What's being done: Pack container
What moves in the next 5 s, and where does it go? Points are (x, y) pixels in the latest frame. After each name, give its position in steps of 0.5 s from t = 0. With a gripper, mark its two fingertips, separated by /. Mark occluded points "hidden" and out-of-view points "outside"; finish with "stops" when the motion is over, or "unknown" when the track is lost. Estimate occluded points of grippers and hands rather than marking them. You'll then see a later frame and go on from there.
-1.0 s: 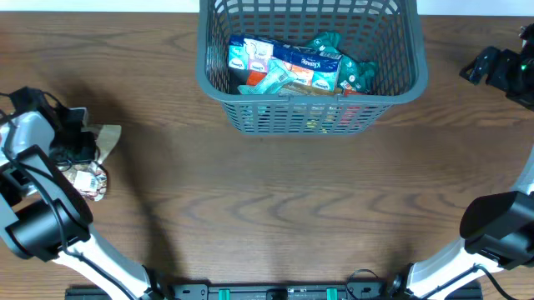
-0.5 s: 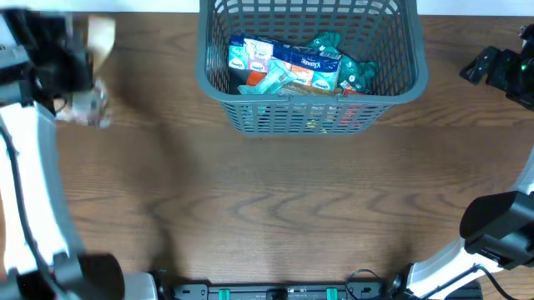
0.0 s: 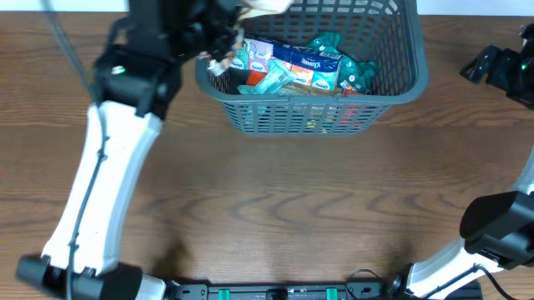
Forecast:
beige and brown snack pouch: (238, 27) (284, 47) (275, 55) (269, 60) stops
robot's left gripper: outside/(243, 3) (280, 44)/(285, 52) (257, 27)/(280, 66) (108, 8)/(165, 31) (87, 74)/(145, 83) (106, 131)/(159, 136) (116, 144)/(167, 150) (119, 144)/(168, 150) stops
robot's right gripper: (471, 74)/(513, 94) (470, 76)/(513, 95) (475, 66)/(519, 84) (478, 27)/(531, 33) (480, 60)/outside (435, 105)/(492, 109) (398, 167)/(447, 171) (392, 185)/(438, 189) (392, 183)/(440, 186) (362, 175)/(405, 169) (363, 175)/(407, 168)

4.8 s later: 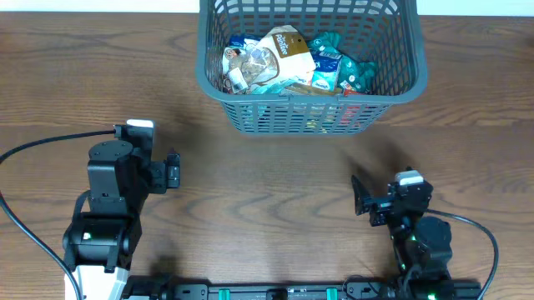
robot's left gripper: (122, 144)/(170, 150) (122, 144)/(170, 150) (122, 144)/(170, 150) (122, 144)/(170, 150) (121, 147)/(170, 153) (119, 174)/(170, 179) (123, 165)/(172, 167) (127, 168)/(174, 169) stops
robot's right gripper: (361, 176)/(403, 170) (366, 177)/(410, 172) (369, 179)/(413, 175) stops

